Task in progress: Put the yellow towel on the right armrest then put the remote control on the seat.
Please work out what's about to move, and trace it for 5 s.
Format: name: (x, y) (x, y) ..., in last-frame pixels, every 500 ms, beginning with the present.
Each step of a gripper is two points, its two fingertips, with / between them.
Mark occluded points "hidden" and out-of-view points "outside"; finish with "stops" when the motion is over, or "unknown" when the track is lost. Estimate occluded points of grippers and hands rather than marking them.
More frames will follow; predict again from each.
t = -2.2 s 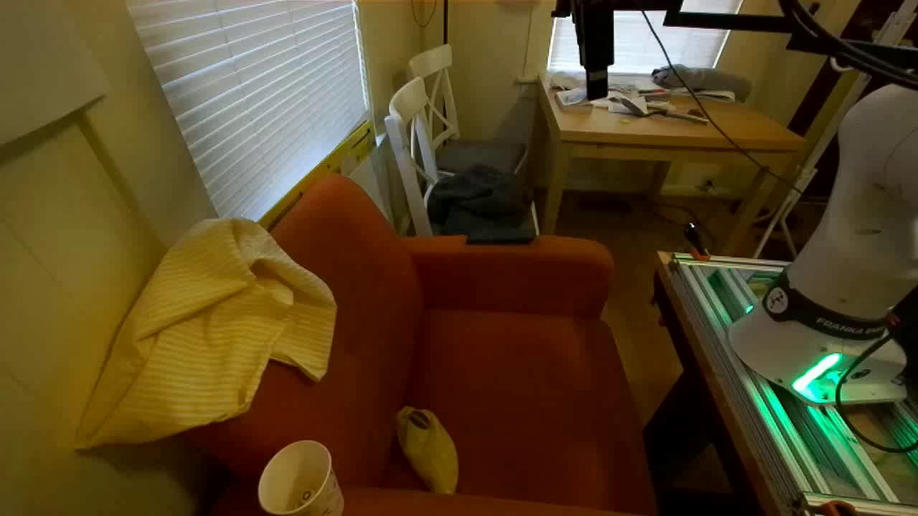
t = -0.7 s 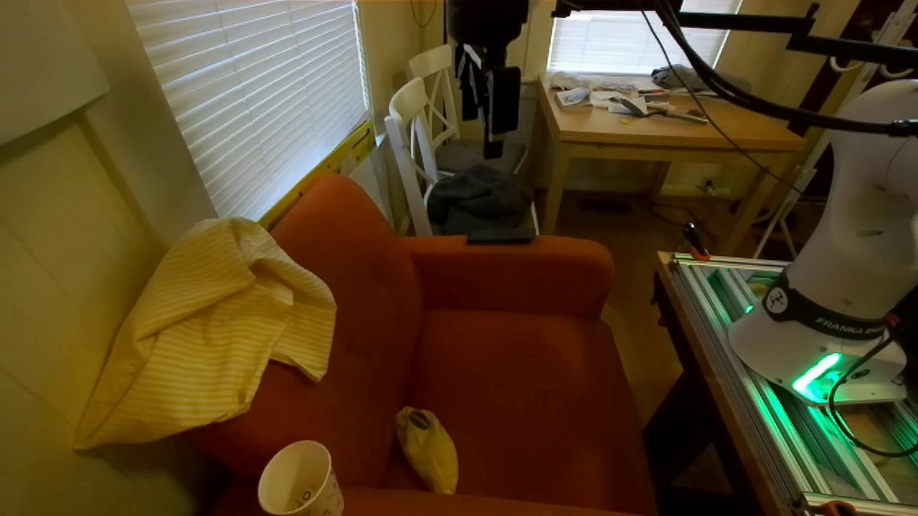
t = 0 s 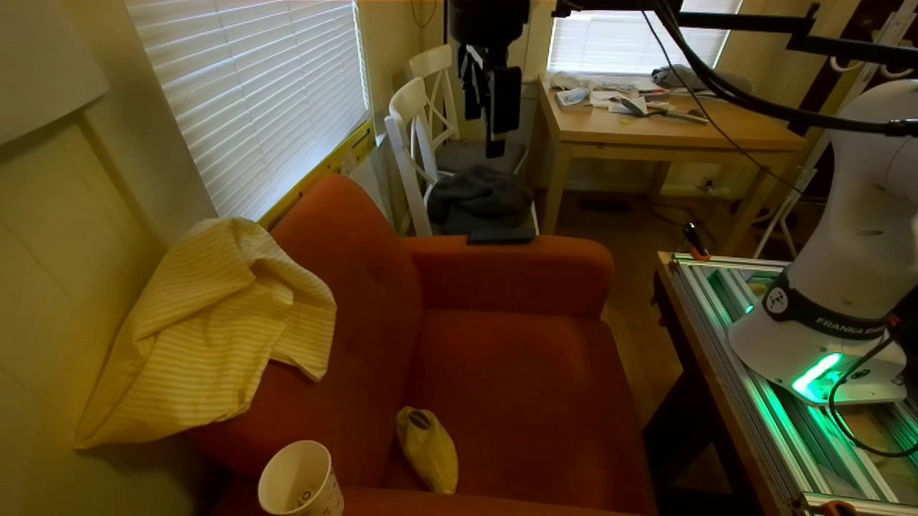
yellow striped towel: (212, 330) (212, 330) (212, 330) (212, 330) (212, 330) (212, 330) (212, 330) (212, 330) (213, 331) (221, 331) (263, 317)
gripper: (472, 117)/(491, 152) (426, 144)/(435, 184) (375, 180)/(380, 224) (373, 183)/(378, 226) (335, 192)/(342, 242) (310, 205)/(314, 256) (296, 228)/(292, 276) (277, 257)/(269, 297) (277, 276)/(275, 290) (312, 250)/(312, 251) (351, 227)/(351, 227)

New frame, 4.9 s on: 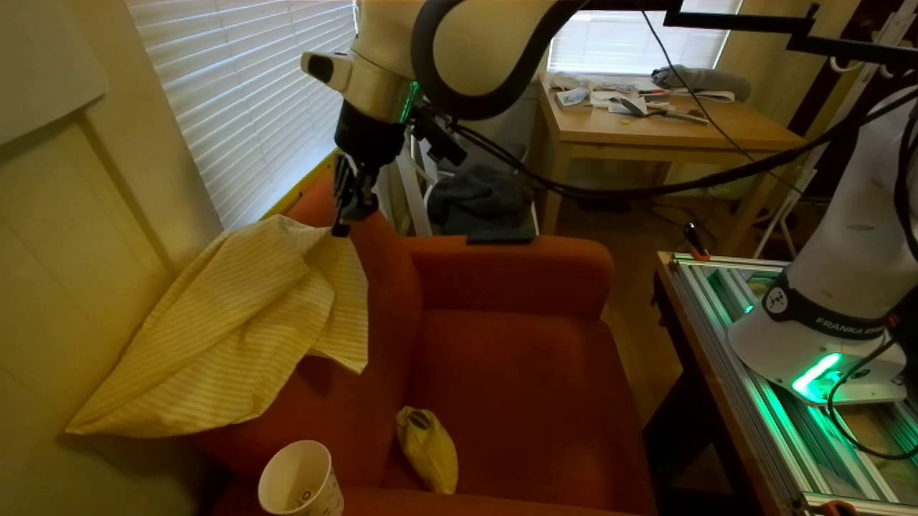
yellow striped towel: (237, 327) (336, 292) (428, 297) (460, 297) (439, 275) (437, 252) (422, 209) (435, 188) (466, 197) (473, 201) (471, 211)
gripper: (339, 233)/(339, 233) (396, 205)/(397, 206) (441, 182)/(441, 182) (465, 180)/(465, 180) (451, 154)/(452, 154) (439, 128)/(439, 128) (431, 79)/(431, 79) (453, 50)/(453, 50) (477, 63)/(476, 63) (477, 73)/(476, 74) (476, 86)/(476, 86)

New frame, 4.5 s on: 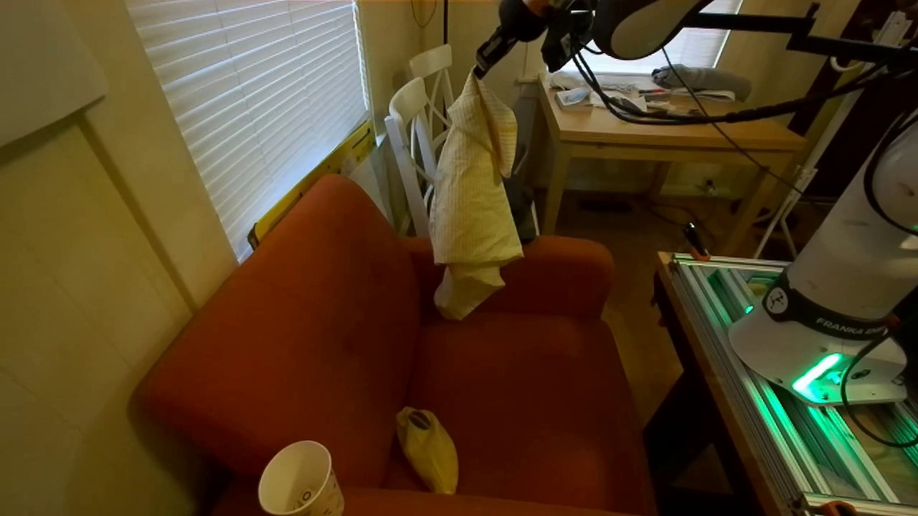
yellow striped towel: (473, 201) (471, 210) (469, 220) (467, 232) (465, 246) (464, 260) (463, 267) stops
gripper: (477, 73)/(476, 74) (476, 85)/(476, 85) (480, 98)/(479, 98) (482, 121)/(482, 122) (490, 140)/(490, 140) (499, 142)/(491, 146) (495, 143)/(474, 155) (483, 176)/(467, 196) (483, 193)/(472, 216) (488, 200)/(479, 223) (509, 196)/(500, 219)

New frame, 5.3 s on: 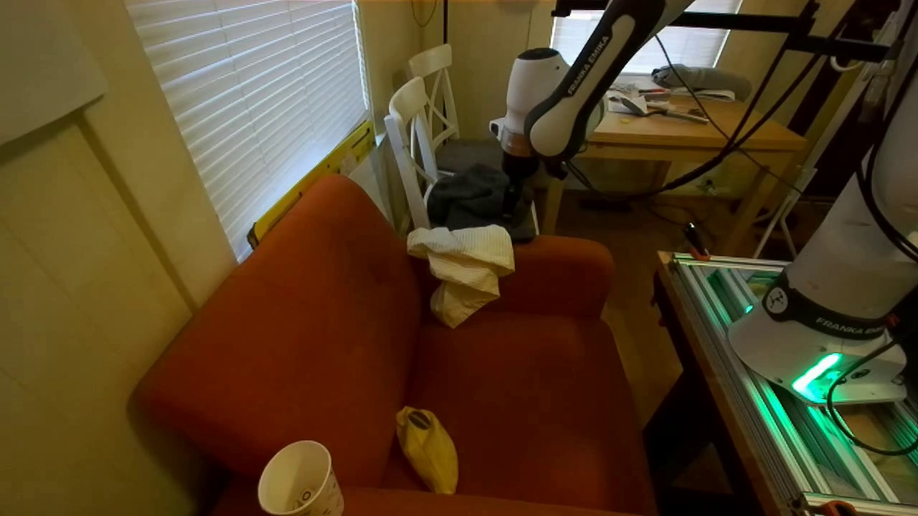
black remote control: (499, 236) (499, 236) (499, 236) (499, 236) (498, 235) (499, 236) (500, 236) (507, 238) (516, 241) (527, 242) (537, 242)
gripper: (515, 200)/(507, 222) (520, 215)/(517, 236) (527, 219)/(523, 239) (528, 224)/(524, 241) (525, 230)/(523, 241) (527, 230)/(526, 240) (527, 230)/(527, 241) (532, 234)/(530, 244) (540, 238)/(539, 249) (554, 240)/(552, 251) (563, 240)/(563, 251)

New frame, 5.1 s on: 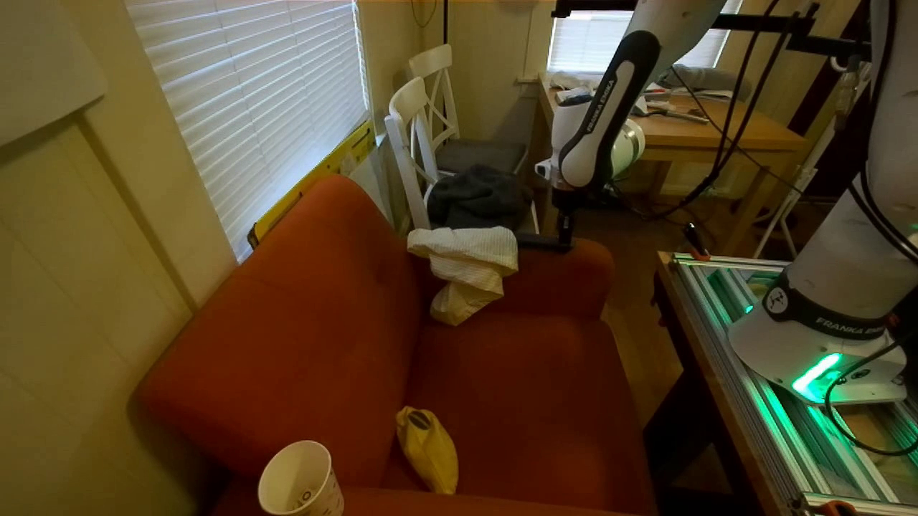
black remote control: (538, 242) (547, 242) (554, 242) (560, 241) (561, 242) (558, 243) (558, 244) (557, 246) (545, 247) (527, 248) (518, 253)
gripper: (565, 240)/(564, 251) (573, 239)/(573, 250) (580, 239)/(580, 251) (586, 239)/(587, 250) (593, 232)/(594, 252) (578, 228)/(577, 248) (557, 235)/(555, 249) (553, 239)/(551, 249) (542, 241)/(540, 250) (521, 241)/(520, 251) (512, 245)/(511, 257)

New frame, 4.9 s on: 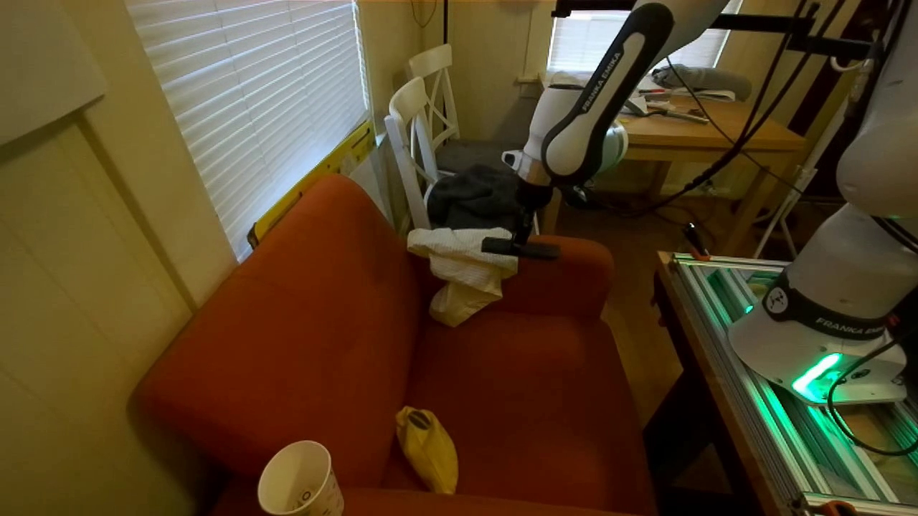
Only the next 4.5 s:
black remote control: (519, 249) (513, 263) (509, 272) (510, 283) (509, 310) (503, 328) (493, 341) (489, 346) stops
gripper: (515, 243)/(514, 253) (505, 260)/(504, 273) (503, 265)/(503, 278) (504, 272)/(505, 285) (504, 303)/(505, 317) (495, 320)/(494, 333) (487, 333)/(486, 346) (483, 331)/(479, 352) (478, 322)/(473, 347) (481, 313)/(476, 339)

